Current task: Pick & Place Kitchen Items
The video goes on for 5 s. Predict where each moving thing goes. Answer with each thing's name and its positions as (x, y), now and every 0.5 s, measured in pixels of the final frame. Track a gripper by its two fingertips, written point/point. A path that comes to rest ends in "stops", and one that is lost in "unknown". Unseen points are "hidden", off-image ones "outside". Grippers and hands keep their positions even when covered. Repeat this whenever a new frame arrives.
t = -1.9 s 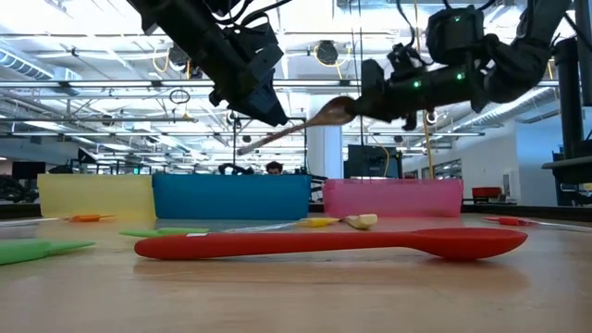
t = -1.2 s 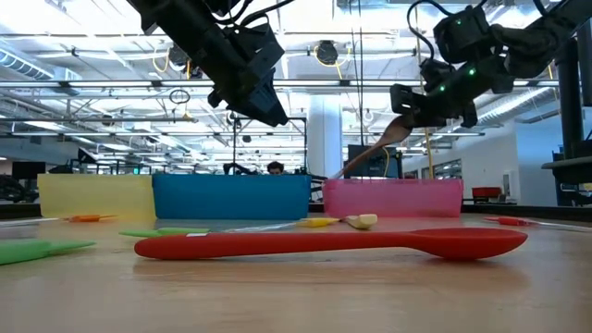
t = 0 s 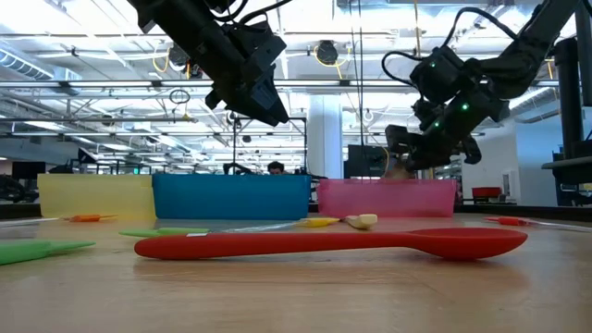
orange brush with clear handle: (56, 220) (56, 220) (56, 220) (56, 220) (56, 220) (56, 220) (56, 220) (56, 220) (56, 220) (54, 218) (51, 201)
robot's left gripper: (278, 122)/(286, 119) (272, 128)/(280, 125) (256, 138)/(263, 134) (233, 148)/(240, 144) (233, 148)/(239, 145) (158, 172)/(166, 174) (122, 170)/(126, 173) (91, 194)/(103, 193) (91, 213)/(103, 212) (88, 221)/(100, 221) (100, 219)/(105, 219)
robot's right gripper: (411, 167)/(416, 167) (405, 162)/(415, 162) (371, 129)/(380, 130) (350, 112)/(356, 114) (347, 110)/(351, 112) (347, 111)/(351, 114) stops

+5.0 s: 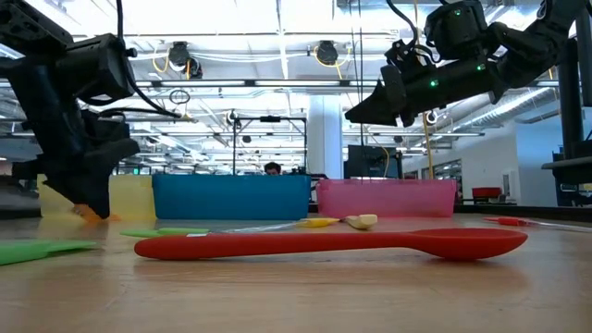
orange brush with clear handle: (51, 201) (70, 179) (114, 138) (135, 125) (115, 158) (98, 180) (91, 184) (92, 189) (92, 190) (92, 190) hidden
robot's left gripper: (100, 219)/(105, 219) (132, 200)/(134, 199) (175, 141)/(177, 141) (165, 130)/(167, 130) (148, 174)/(150, 174) (127, 191)/(131, 191) (125, 192)/(132, 192) (126, 192)/(134, 192) (98, 182)/(106, 183) (82, 186)/(91, 187) (109, 182)/(118, 183)

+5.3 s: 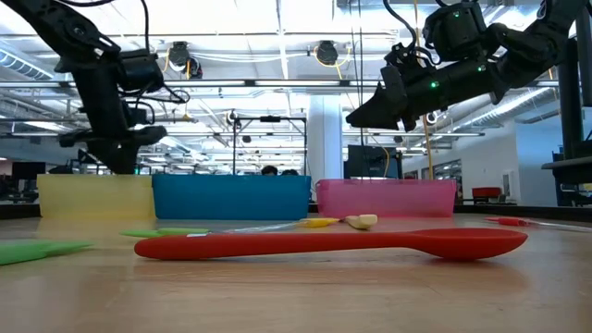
red brush with clear handle: (542, 224) (542, 224) (542, 224) (542, 224) (542, 224) (542, 224) (542, 224) (542, 223) (533, 218) (519, 211) (505, 203)
robot's left gripper: (127, 178)/(135, 178) (197, 133)/(202, 129) (220, 109)/(222, 101) (217, 136)/(219, 130) (222, 133)/(222, 127) (222, 132)/(223, 127) (228, 125)/(228, 120) (228, 125)/(228, 120) (228, 125)/(228, 121) (239, 108)/(239, 102) (246, 99)/(247, 94)
robot's right gripper: (349, 118)/(353, 122) (349, 121)/(354, 125) (347, 118)/(353, 124) (355, 134)/(360, 139) (429, 154)/(435, 161) (490, 196)/(503, 200) (493, 208)/(506, 214) (494, 209)/(499, 212) (497, 208)/(497, 208) (475, 191)/(475, 191) (435, 158)/(435, 158)

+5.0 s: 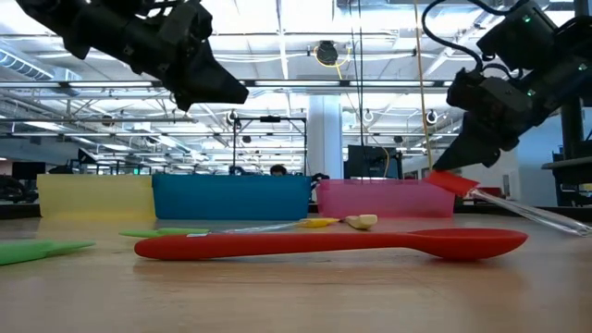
red brush with clear handle: (505, 203) (450, 188) (409, 179) (401, 177) (381, 168) (369, 169) (355, 168) (320, 147) (275, 139) (213, 150) (150, 161)
robot's left gripper: (246, 99)/(247, 94) (281, 113)/(282, 108) (331, 123)/(333, 118) (335, 138)/(337, 133) (341, 124)/(343, 118) (342, 124)/(344, 119) (342, 124)/(342, 123) (334, 115)/(334, 115) (257, 61)/(257, 60) (140, 70)/(140, 70) (162, 123)/(162, 123)
robot's right gripper: (435, 158)/(435, 158) (398, 141)/(398, 141) (373, 126)/(373, 127) (371, 123)/(371, 123) (367, 102)/(367, 102) (340, 110)/(340, 110) (338, 107)/(338, 107) stops

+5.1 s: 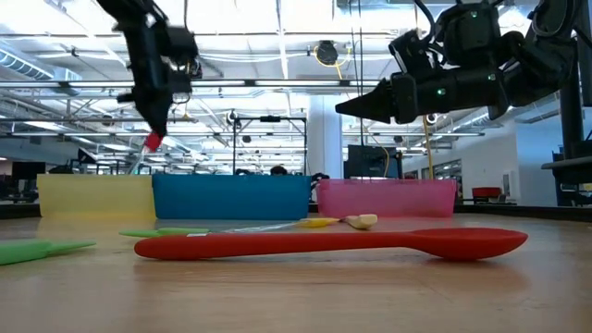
robot's left gripper: (161, 139)/(161, 138) (150, 186)/(150, 186) (142, 189)/(147, 190) (155, 152)/(159, 152) (191, 82)/(194, 80) (215, 75)/(215, 73) (209, 84)/(207, 82) (215, 123)/(214, 119) (217, 128)/(216, 125) (220, 133)/(218, 131) (232, 122)/(228, 115)
robot's right gripper: (337, 107)/(339, 107) (338, 113)/(340, 115) (339, 117)/(341, 120) (339, 116)/(341, 120) (338, 116)/(341, 121) (339, 118)/(341, 122) (340, 124)/(343, 127) stops

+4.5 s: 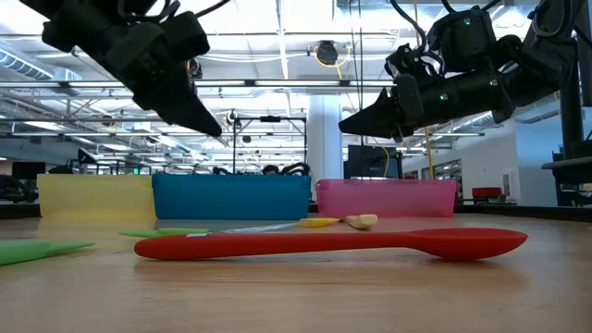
green brush with clear handle: (213, 233) (213, 233) (213, 233) (216, 233) (226, 220) (244, 188) (261, 155) (210, 131) (163, 130) (146, 159) hidden
robot's left gripper: (220, 133)/(218, 131) (232, 122)/(228, 115) (197, 181)/(179, 170) (173, 229)/(153, 225) (170, 237)/(150, 235) (156, 246)/(154, 246) (200, 189)/(199, 190) (174, 118)/(175, 118) (108, 145)/(109, 145) (105, 164)/(107, 164) (102, 189)/(106, 190)

